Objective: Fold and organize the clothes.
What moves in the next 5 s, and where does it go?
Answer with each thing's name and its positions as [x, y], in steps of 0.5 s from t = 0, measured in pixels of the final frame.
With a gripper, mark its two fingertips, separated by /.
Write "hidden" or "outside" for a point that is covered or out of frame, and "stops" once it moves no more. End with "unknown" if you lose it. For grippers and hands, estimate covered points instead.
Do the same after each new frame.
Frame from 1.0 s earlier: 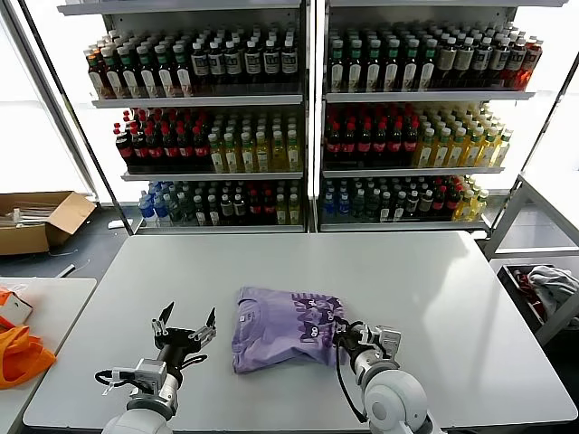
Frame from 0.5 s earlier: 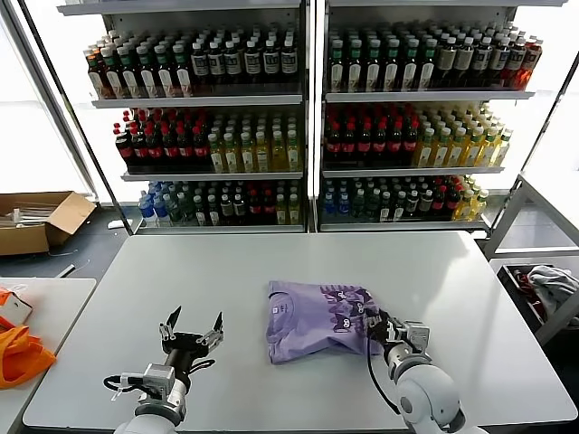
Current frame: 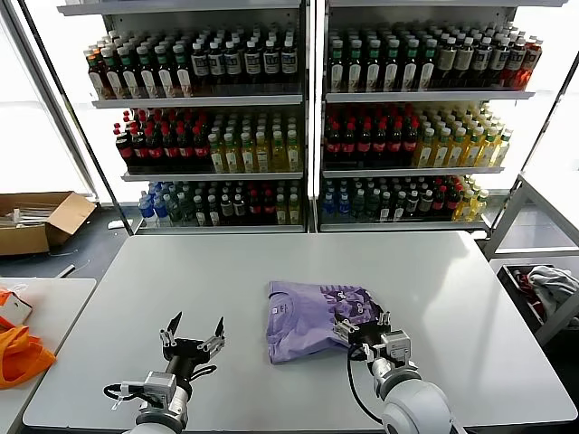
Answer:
robot's left gripper: [183, 312]/[222, 316] [182, 316]/[222, 320] [187, 320]/[226, 324] [188, 321]/[227, 326] [187, 326]/[227, 329] [186, 329]/[226, 332] [186, 330]/[225, 332] [184, 334]/[224, 335] stops
robot's right gripper: [368, 307]/[333, 314] [365, 325]/[329, 333] [373, 342]/[337, 348] [376, 337]/[340, 342] [344, 334]/[308, 343] [332, 348]/[297, 359] [334, 333]/[298, 342] [343, 298]/[309, 305] [340, 303]/[308, 311] [334, 293]/[301, 301] [318, 294]/[285, 303]

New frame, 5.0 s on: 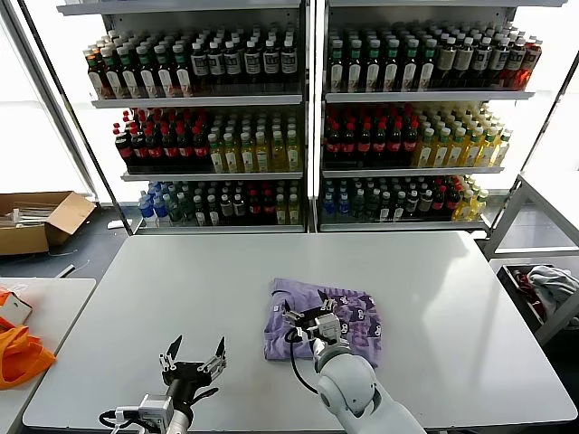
robot's left gripper: [183, 336]/[223, 337] [184, 336]/[224, 337] [189, 334]/[229, 336] [200, 335]/[239, 338] [202, 337]/[241, 340] [201, 337]/[240, 340] [201, 337]/[240, 340] [200, 328]/[239, 330] [187, 304]/[230, 305] [179, 299]/[222, 300] [181, 302]/[224, 302]
robot's right gripper: [318, 294]/[285, 303] [315, 297]/[282, 306] [345, 293]/[310, 300] [369, 319]/[334, 319] [371, 329]/[337, 326] [373, 326]/[340, 323] [374, 317]/[342, 314] [381, 308]/[347, 308] [436, 280]/[398, 282] [456, 274]/[416, 277] [459, 278]/[418, 281]

